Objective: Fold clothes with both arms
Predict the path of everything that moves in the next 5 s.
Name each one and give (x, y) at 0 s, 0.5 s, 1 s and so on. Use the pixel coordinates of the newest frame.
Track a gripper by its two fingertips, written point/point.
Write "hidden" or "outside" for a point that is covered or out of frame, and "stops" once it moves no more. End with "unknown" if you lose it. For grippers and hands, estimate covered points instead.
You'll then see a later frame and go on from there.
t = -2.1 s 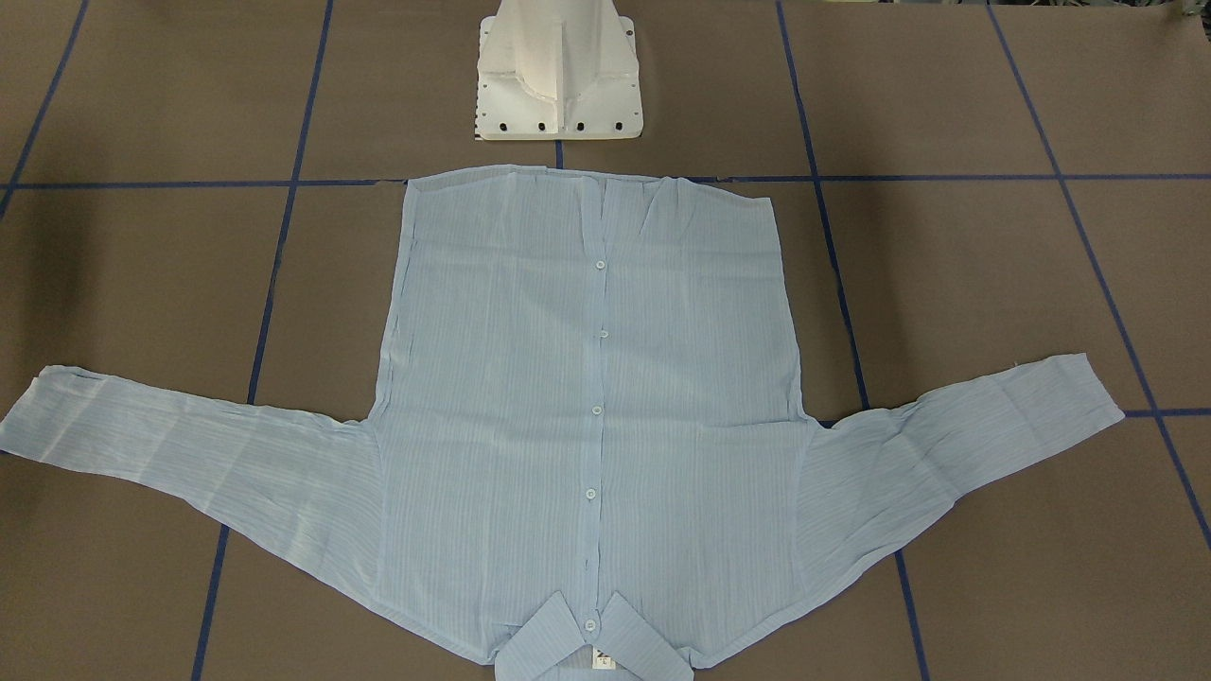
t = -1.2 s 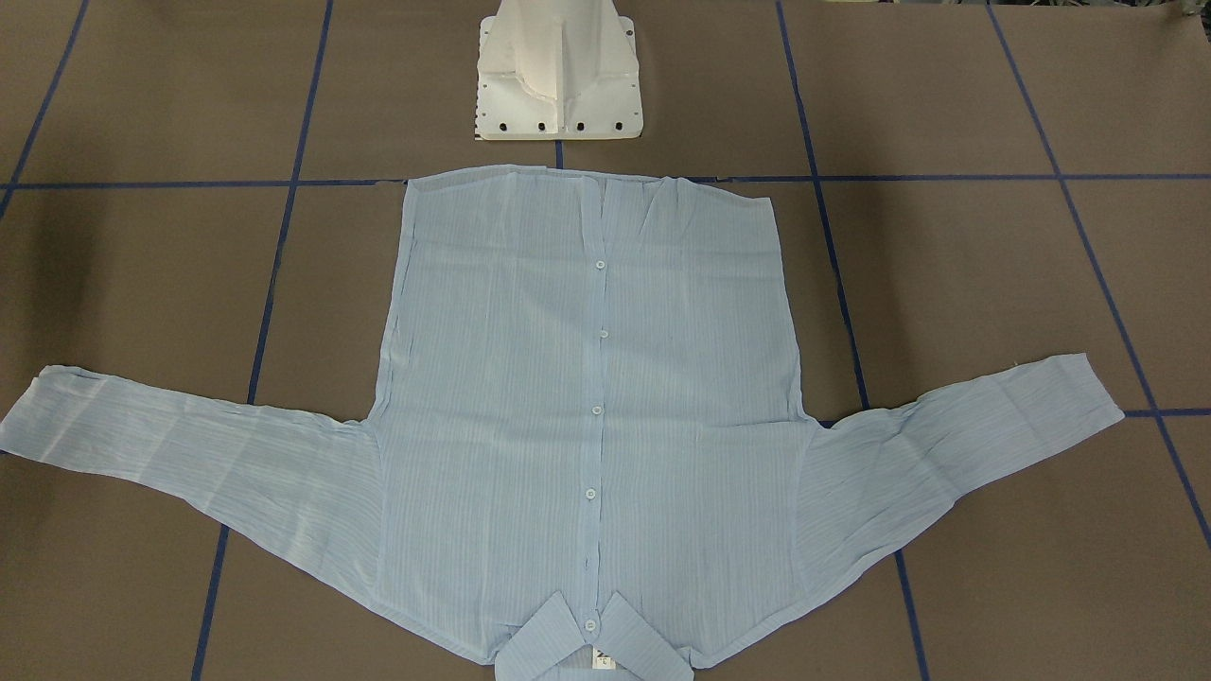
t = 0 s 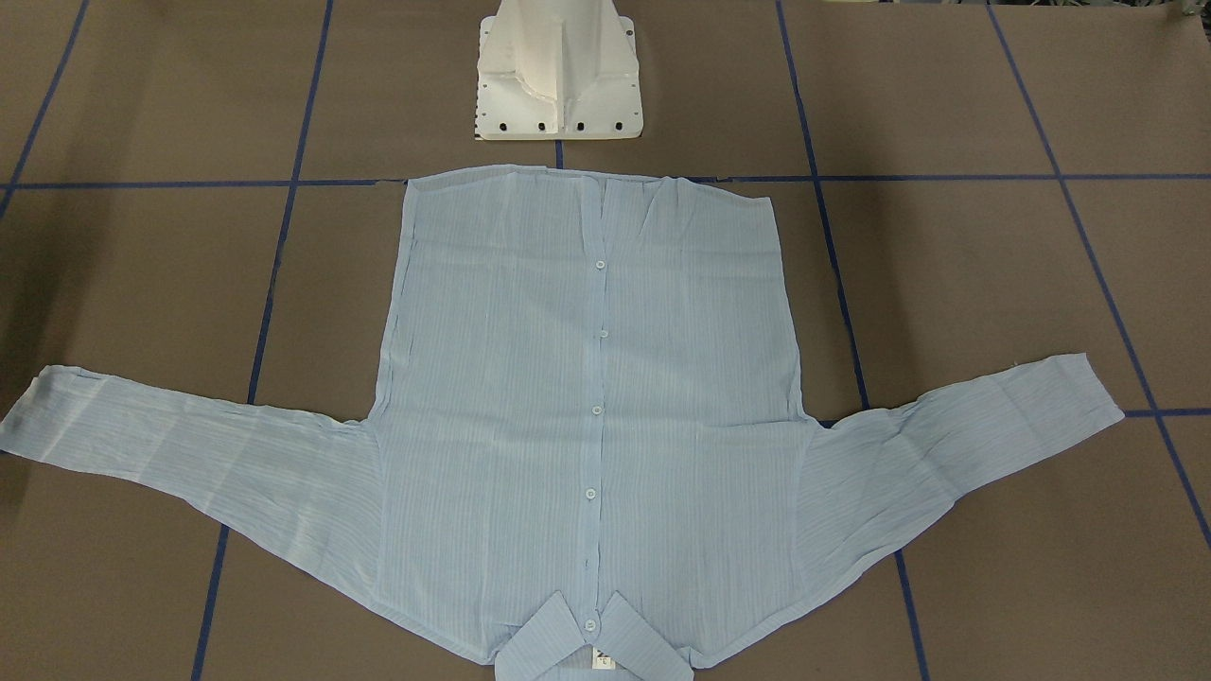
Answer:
light blue shirt: (579, 433) (579, 433) (579, 433) (579, 433) (585, 433) (593, 433) (603, 434) (612, 435) (620, 434) (629, 433) (630, 433)
robot's right gripper: outside (3, 436)/outside (13, 436)/outside (14, 438)/outside (11, 436)/(11, 436) (53, 414)/(53, 414) (253, 421)/(253, 421) (455, 455)/(455, 455) (623, 464)/(623, 464) (706, 447)/(706, 447) (720, 438)/(720, 438)

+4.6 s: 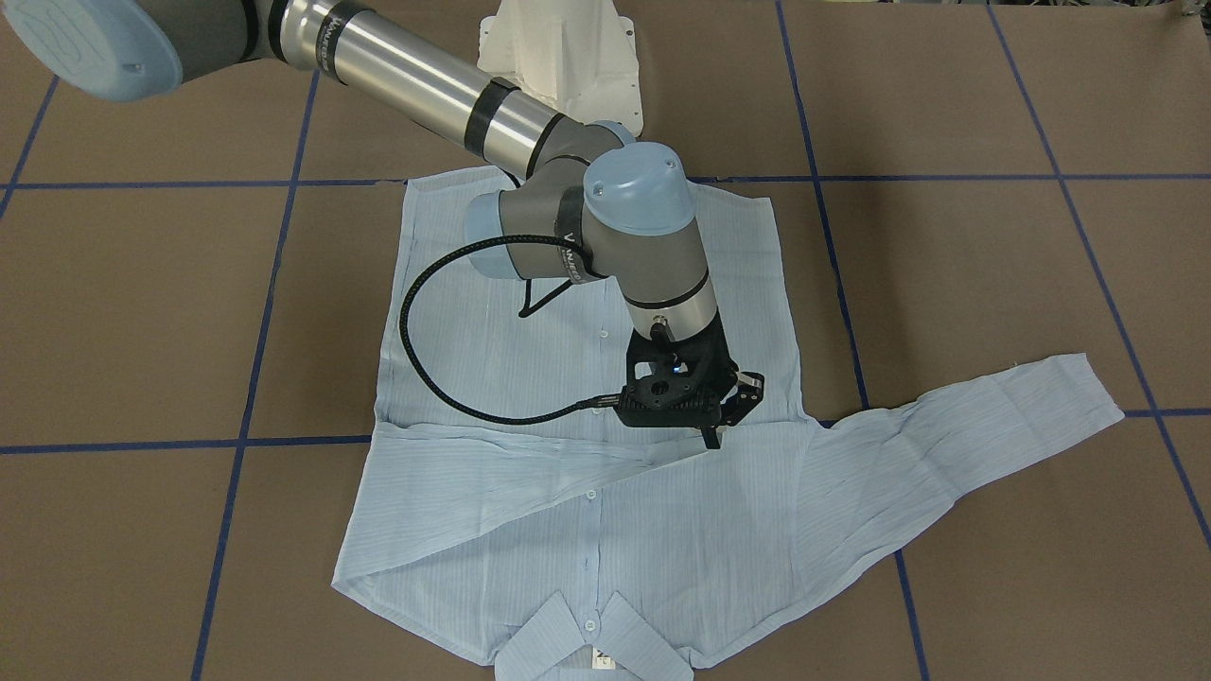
robot's left gripper: outside outside outside outside/(1209, 295) (1190, 350)/(1129, 346) (1135, 353)/(1080, 352) (1112, 351)/(1064, 351) (1100, 352)/(1059, 352) (1101, 356)/(1060, 356) stops
robot's right gripper: (713, 444)/(713, 444) (721, 438)/(720, 438) (762, 425)/(729, 425) (758, 432)/(679, 425) (618, 445)/(545, 435) (519, 434)/(451, 426) (508, 431)/(440, 422) stops

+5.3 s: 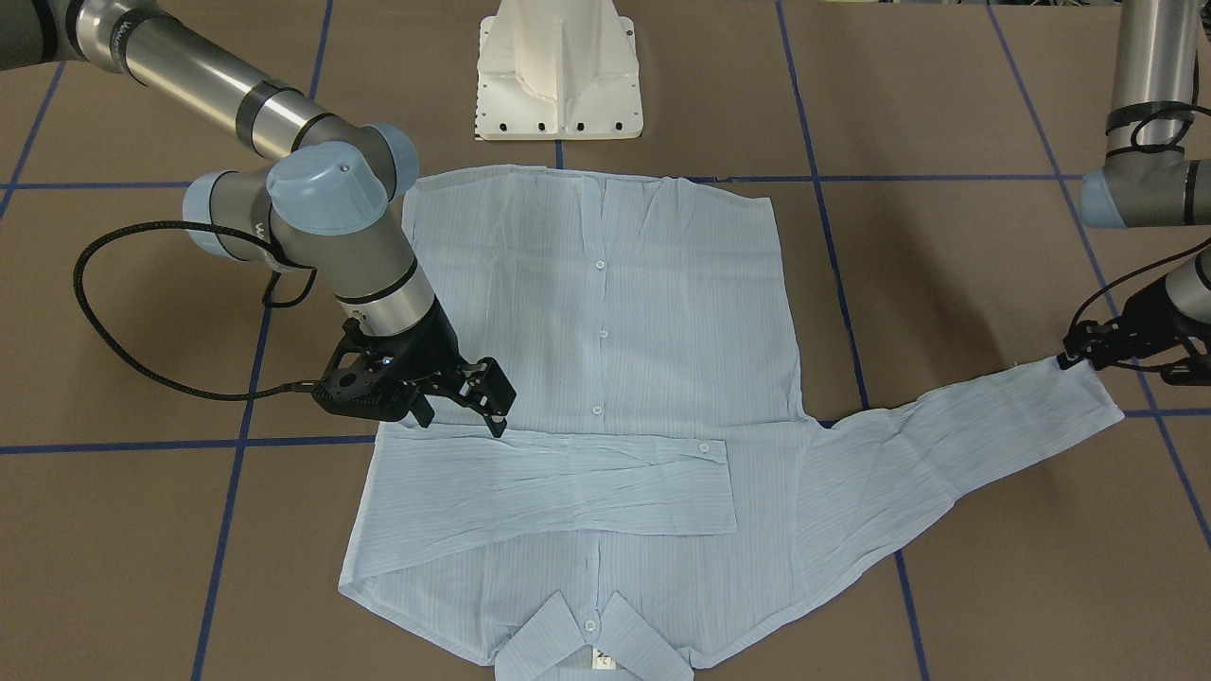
light blue shirt: (630, 433) (625, 433) (621, 433) (614, 433) (603, 430) (592, 428) stops
robot's left gripper: (1093, 365)/(1058, 364) (1074, 366)/(1070, 366) (1052, 375)/(1052, 375) (882, 415)/(882, 415) (649, 420)/(648, 420) (518, 405)/(518, 405) (505, 392)/(468, 393) (565, 332)/(493, 331) (735, 349)/(671, 344) (793, 346)/(730, 340) (805, 330)/(744, 325)
robot's right gripper: (498, 432)/(432, 423) (498, 432)/(432, 423) (493, 432)/(426, 423) (431, 422)/(364, 417) (369, 424)/(300, 421) (340, 410)/(271, 408) (344, 408)/(276, 405) (402, 363)/(339, 360) (454, 278)/(398, 273) (471, 205)/(419, 196) (460, 195)/(409, 183)

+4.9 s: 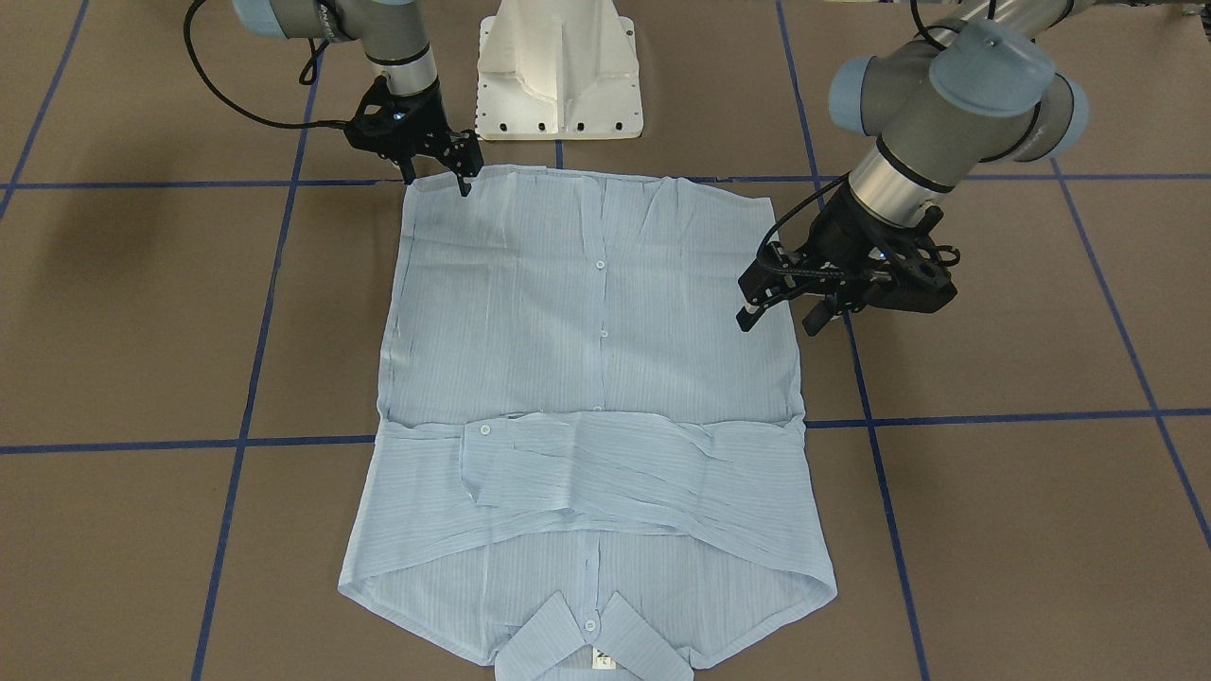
robot's left gripper: (803, 333)/(743, 328) (804, 327)/(743, 321) (803, 325)/(742, 319) (800, 322)/(739, 316) (794, 285)/(737, 282) (802, 223)/(749, 224) (781, 203)/(731, 208) (775, 203)/(727, 210) (767, 208)/(734, 213) stops
robot's right gripper: (465, 195)/(414, 184) (449, 194)/(401, 181) (440, 195)/(406, 185) (413, 190)/(413, 190) (407, 175)/(407, 175) (408, 169)/(408, 169) (407, 167)/(407, 167) (408, 166)/(407, 166) stops

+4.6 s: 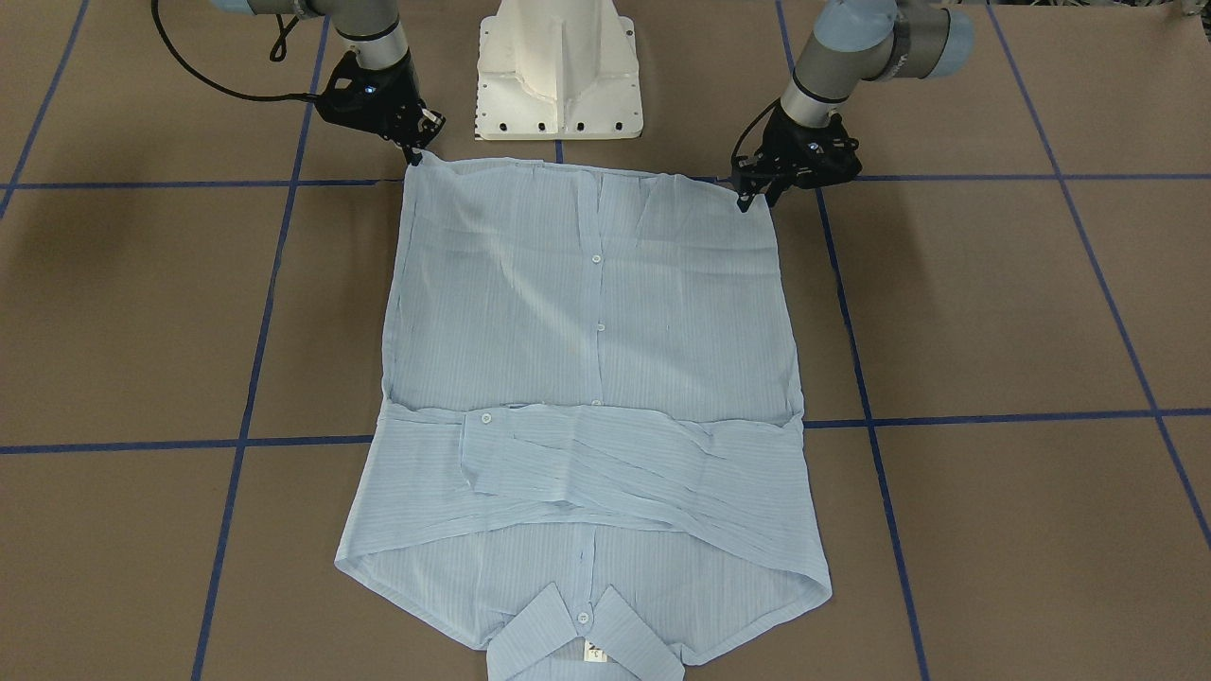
light blue shirt: (585, 420) (583, 418) (582, 415) (581, 413) (579, 403) (578, 403) (579, 432) (580, 461) (583, 480) (585, 488) (586, 491)
robot's left gripper: (763, 207)/(741, 210) (762, 203)/(739, 206) (747, 196)/(747, 196) (724, 160)/(723, 160) (708, 115)/(708, 115) (719, 137)/(719, 137) (777, 190)/(777, 190) (795, 274)/(795, 274) (818, 385)/(818, 386) (838, 475)/(838, 476) (842, 533)/(842, 533)
robot's right gripper: (416, 164)/(416, 164) (416, 164)/(416, 164) (413, 165)/(413, 165) (395, 152)/(395, 152) (386, 143)/(385, 143) (392, 168)/(391, 168) (356, 213)/(356, 213) (355, 309)/(354, 309) (352, 420)/(351, 420) (353, 506)/(353, 506) (352, 548)/(352, 548)

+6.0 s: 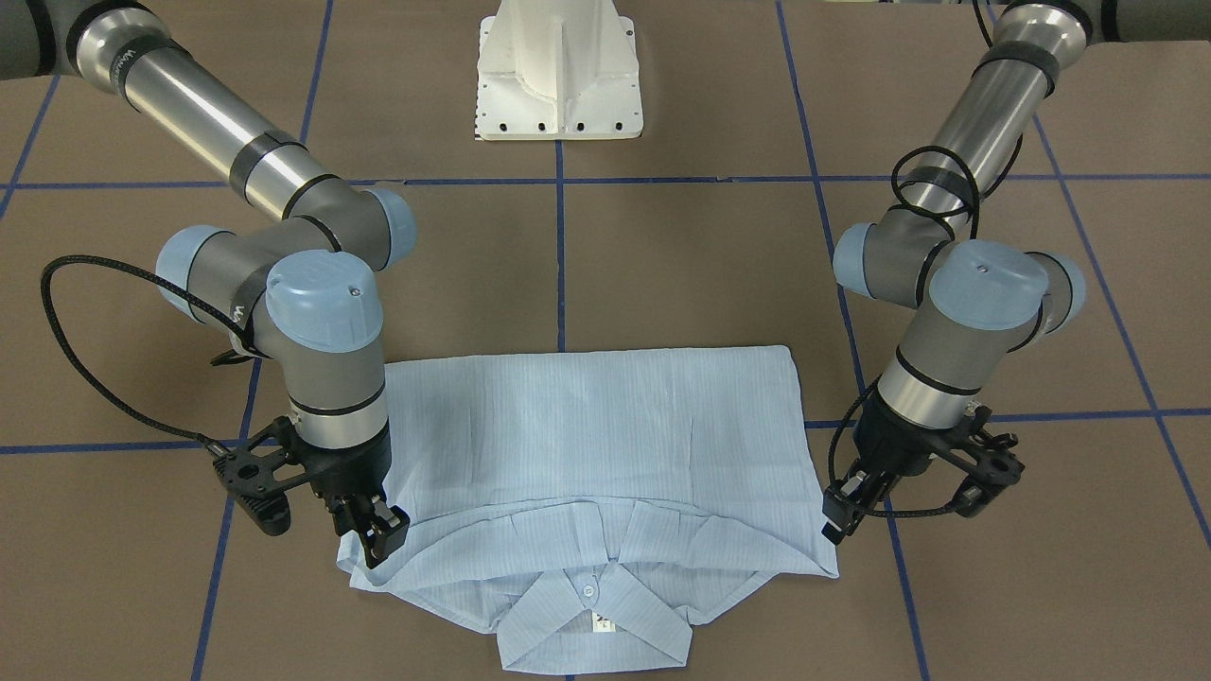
light blue shirt: (587, 492) (587, 492) (587, 492) (584, 487) (574, 467) (563, 446) (549, 418) (516, 349) (490, 295) stops
robot's left gripper: (842, 532)/(831, 540) (838, 529)/(827, 537) (841, 525)/(829, 532) (842, 520)/(830, 527) (851, 523)/(841, 529) (862, 514)/(853, 520) (866, 506)/(857, 512) (840, 474)/(830, 479) (760, 365)/(749, 369) (713, 312)/(697, 320) (713, 299)/(695, 310)
robot's right gripper: (375, 559)/(350, 533) (386, 466)/(337, 430) (385, 410)/(336, 380) (389, 404)/(343, 377) (383, 393)/(366, 384) (379, 355)/(379, 355) (390, 229)/(390, 229) (415, 113)/(414, 113) (431, 73)/(404, 62) (434, 137)/(384, 114) (412, 222)/(358, 198)

